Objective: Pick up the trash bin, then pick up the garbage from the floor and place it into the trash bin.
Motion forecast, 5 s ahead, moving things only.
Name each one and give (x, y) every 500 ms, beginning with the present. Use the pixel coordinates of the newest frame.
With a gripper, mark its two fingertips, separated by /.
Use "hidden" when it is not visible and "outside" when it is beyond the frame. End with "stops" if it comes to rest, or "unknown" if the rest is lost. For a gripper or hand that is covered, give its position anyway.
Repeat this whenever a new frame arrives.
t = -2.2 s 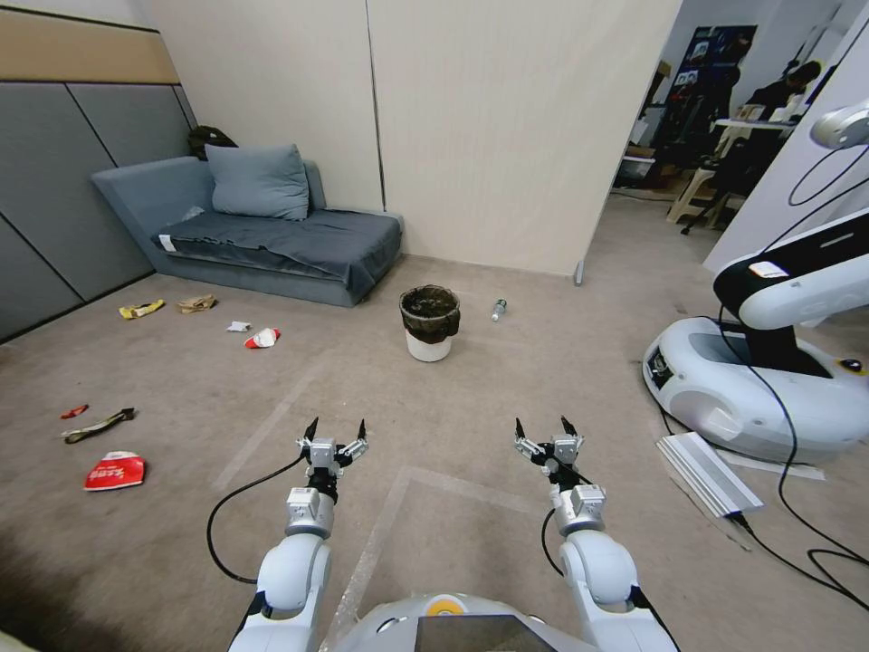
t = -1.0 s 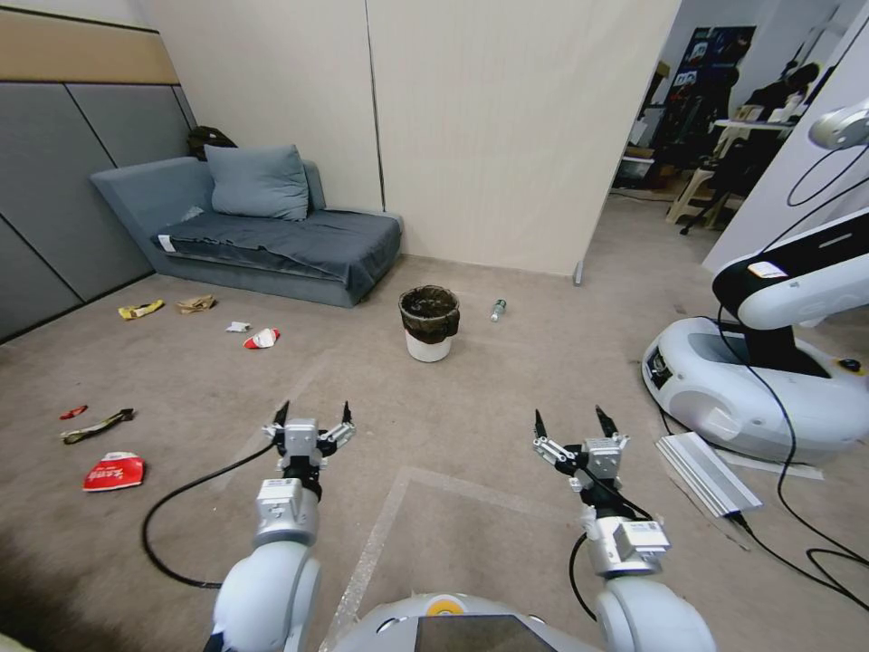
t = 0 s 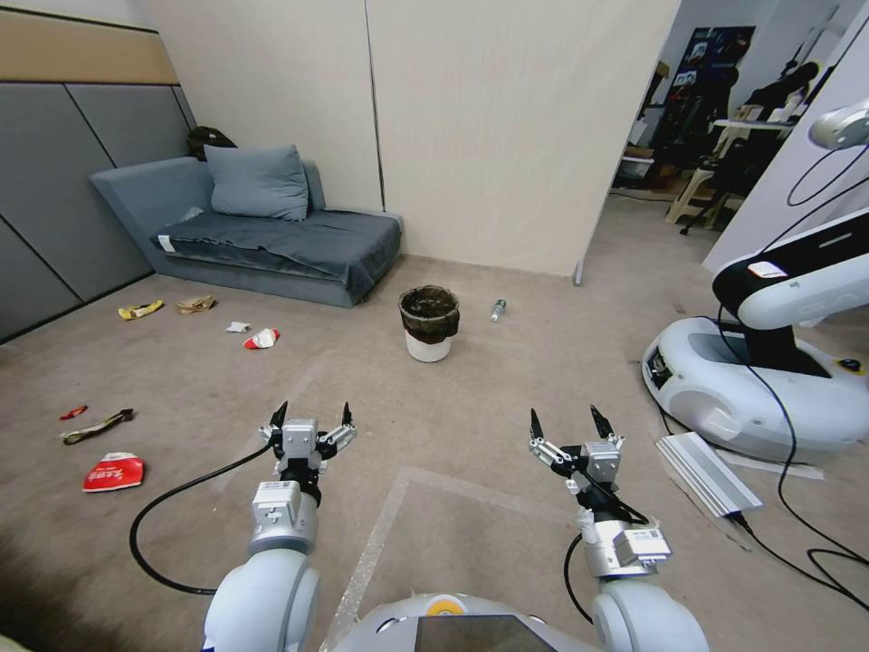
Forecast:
white trash bin with black liner: (429, 322) (428, 334) (428, 346) (430, 369) (432, 393) (433, 427) (433, 466) (434, 469) stops
plastic bottle with green label: (498, 310) (500, 318) (502, 327) (511, 345) (517, 361) (524, 386) (532, 410) stops
crushed red and white paper cup: (262, 338) (253, 350) (244, 363) (232, 384) (217, 406) (198, 437) (174, 473) (172, 475) stops
robot's left gripper: (289, 406)/(347, 406) (289, 405)/(347, 405) (290, 405)/(348, 405) (291, 406)/(349, 405) (295, 407)/(352, 407) (296, 407)/(353, 408) (297, 407)/(354, 408) (301, 408)/(358, 409) (335, 421)/(387, 424) (366, 448)/(412, 452) (360, 459)/(403, 460)

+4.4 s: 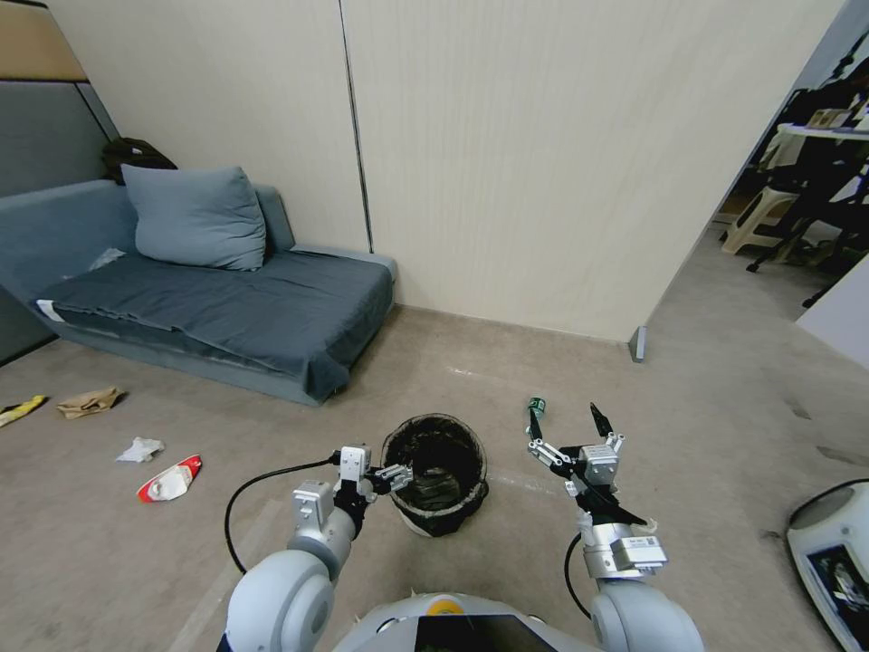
white trash bin with black liner: (434, 474) (434, 474) (434, 474) (434, 474) (432, 475) (432, 480) (421, 472) (405, 452) (402, 442) (407, 441) (410, 441)
plastic bottle with green label: (535, 416) (535, 416) (535, 416) (535, 416) (535, 416) (535, 416) (535, 416) (535, 416) (535, 418) (539, 434) (546, 456)
crushed red and white paper cup: (170, 479) (170, 479) (170, 479) (170, 479) (170, 479) (170, 479) (170, 479) (170, 479) (166, 484) (151, 507) (129, 542)
robot's left gripper: (360, 444)/(408, 448) (362, 459)/(405, 460) (360, 462)/(401, 462) (370, 468)/(405, 467) (384, 474)/(399, 473) (391, 477)/(392, 477) (376, 466)/(377, 466) (350, 431)/(351, 431) (347, 423)/(348, 423) (352, 423)/(352, 423) (354, 423)/(355, 422)

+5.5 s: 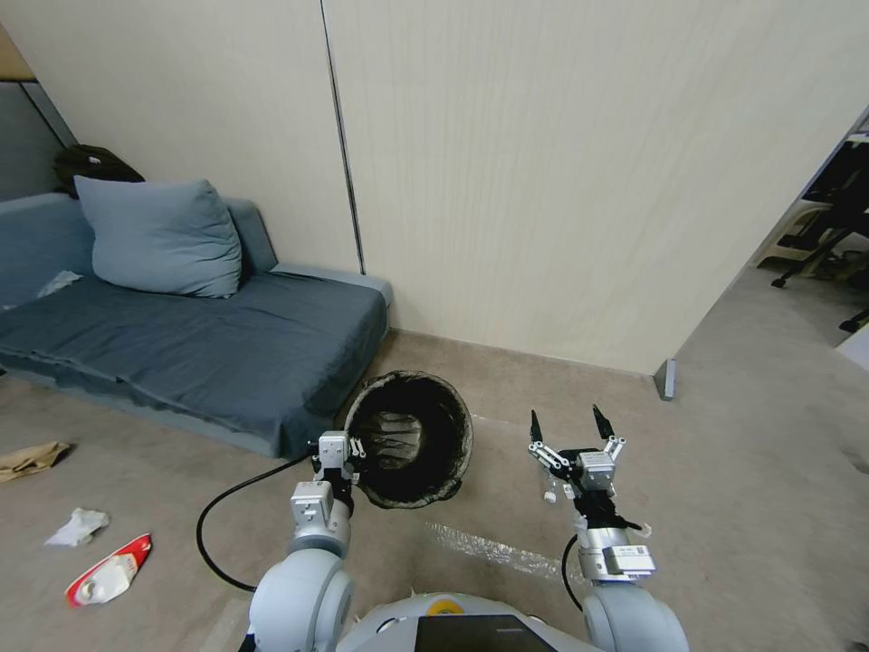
plastic bottle with green label: (551, 474) (551, 474) (551, 474) (551, 474) (551, 474) (551, 474) (551, 474) (551, 474) (552, 473) (555, 472) (546, 426)
robot's right gripper: (591, 408)/(532, 413) (590, 407)/(531, 413) (596, 413)/(540, 414) (591, 430)/(544, 423) (576, 444)/(535, 438) (570, 461)/(533, 456) (567, 471)/(532, 467) (566, 470)/(534, 467) (561, 472)/(546, 470) (560, 471)/(551, 470) (557, 443)/(548, 442)

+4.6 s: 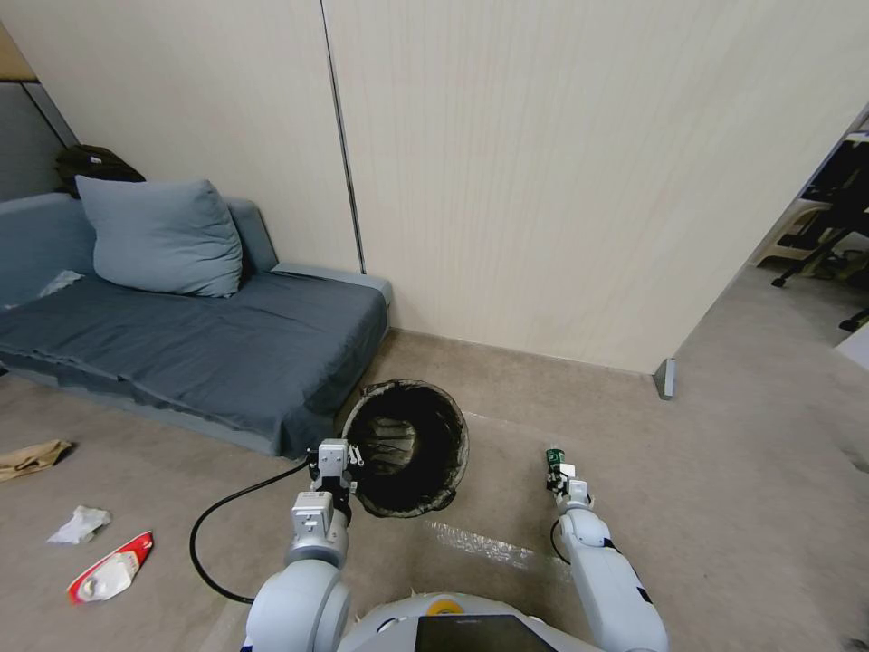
white trash bin with black liner: (405, 448) (410, 454) (419, 459) (428, 465) (426, 461) (425, 462) (425, 464) (422, 465) (413, 461) stops
plastic bottle with green label: (555, 471) (544, 415) (478, 417) (404, 434) (406, 441) (414, 448) (417, 462) (415, 474) (402, 475) stops
crushed red and white paper cup: (110, 570) (110, 570) (110, 570) (110, 570) (110, 570) (110, 570) (110, 570) (110, 570) (110, 570) (116, 565) (151, 533)
robot's left gripper: (350, 428)/(351, 428) (355, 432)/(356, 432) (368, 439)/(368, 439) (375, 442)/(375, 442) (373, 443)/(374, 443) (373, 441)/(374, 442) (373, 441)/(374, 441) (369, 442)/(370, 442) (359, 439)/(360, 439) stops
robot's right gripper: (560, 471)/(551, 470) (552, 427)/(543, 427) (482, 381)/(471, 388) (406, 437)/(396, 447) (409, 445)/(400, 454) (423, 436)/(402, 457) (436, 427)/(400, 462) (466, 383)/(419, 420) (572, 394)/(515, 394) (574, 413)/(519, 410) (571, 413)/(516, 411)

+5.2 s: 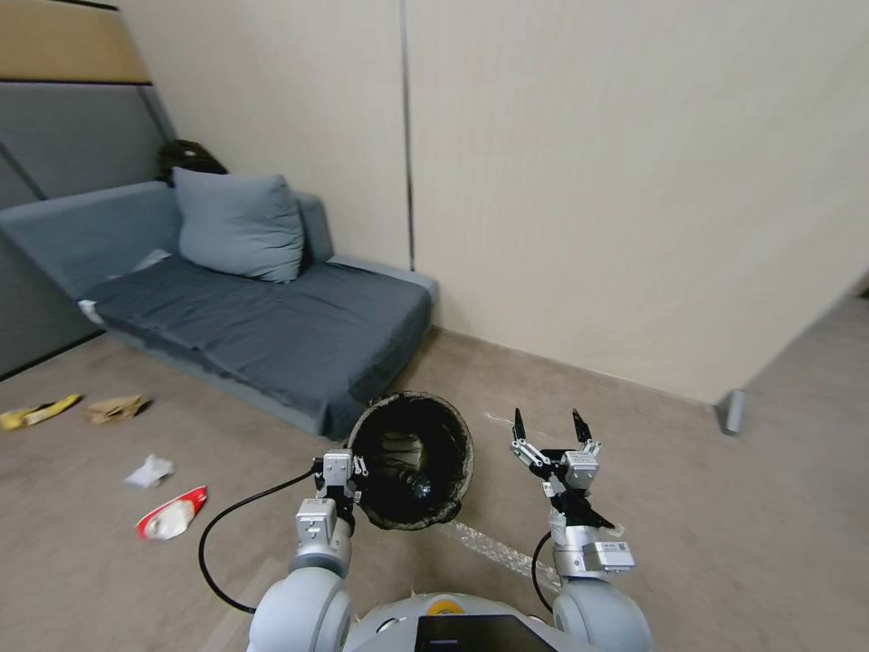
crushed red and white paper cup: (171, 515) (249, 462) (315, 432) (374, 416) (433, 399) (462, 402) (492, 405) (492, 407) (495, 423) (501, 451) (508, 481)

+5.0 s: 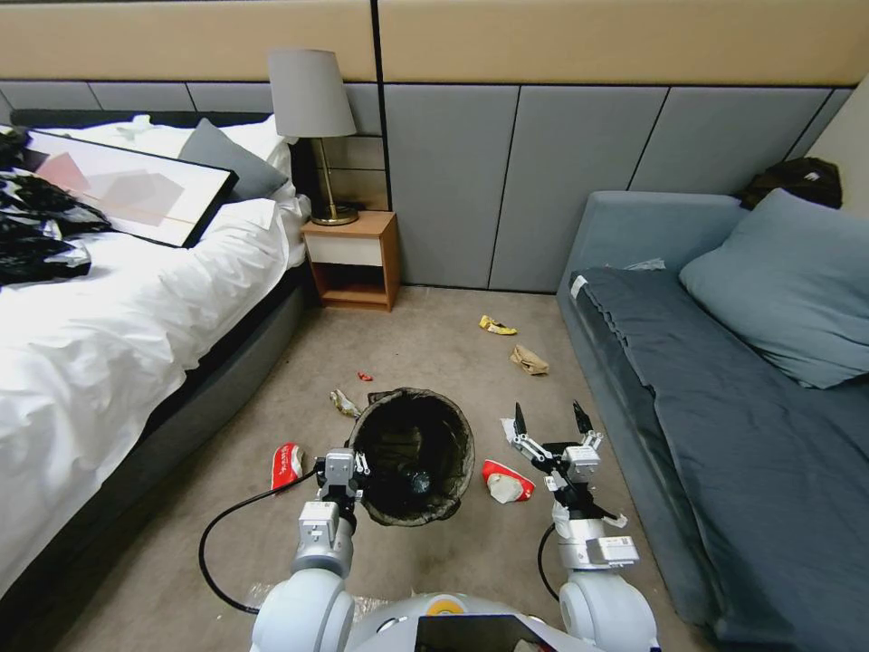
crushed red and white paper cup: (508, 481) (508, 481) (508, 481) (508, 481) (508, 481) (508, 481) (508, 480) (509, 480) (510, 478) (508, 449) (496, 390)
robot's right gripper: (572, 403)/(516, 406) (572, 390)/(516, 397) (537, 394)/(497, 413) (516, 433)/(490, 460) (517, 464)/(497, 493) (512, 467)/(492, 494) (511, 463)/(492, 482) (505, 477)/(497, 484) (502, 479)/(502, 479) (502, 457)/(501, 457) (480, 386)/(480, 386)

